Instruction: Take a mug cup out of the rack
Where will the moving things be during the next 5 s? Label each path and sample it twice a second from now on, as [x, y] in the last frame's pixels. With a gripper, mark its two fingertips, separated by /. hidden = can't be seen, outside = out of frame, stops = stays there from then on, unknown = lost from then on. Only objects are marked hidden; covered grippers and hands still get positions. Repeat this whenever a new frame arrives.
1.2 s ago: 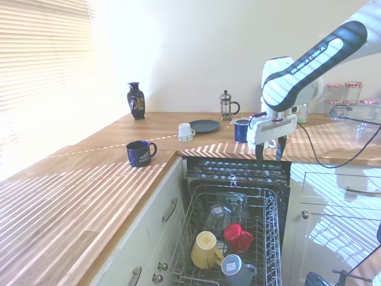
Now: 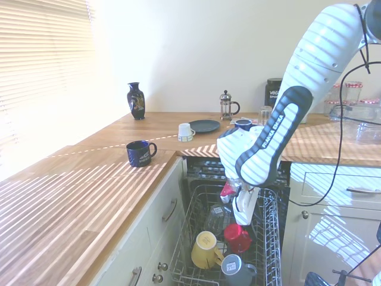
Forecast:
gray-blue mug: [238, 272] [238, 272] [238, 272] [238, 272] [238, 273] [235, 273] [233, 272] [221, 241] [216, 188] [224, 141] [229, 138]
gripper: [259, 222]/[255, 238] [253, 250]/[251, 269] [251, 260]/[250, 280] [249, 264]/[250, 284] [249, 267]/[249, 284] [247, 271]/[248, 278] [246, 272]/[246, 273] [235, 251]/[235, 251] [224, 196]/[224, 196] [233, 145]/[233, 145] [237, 141]/[237, 141]

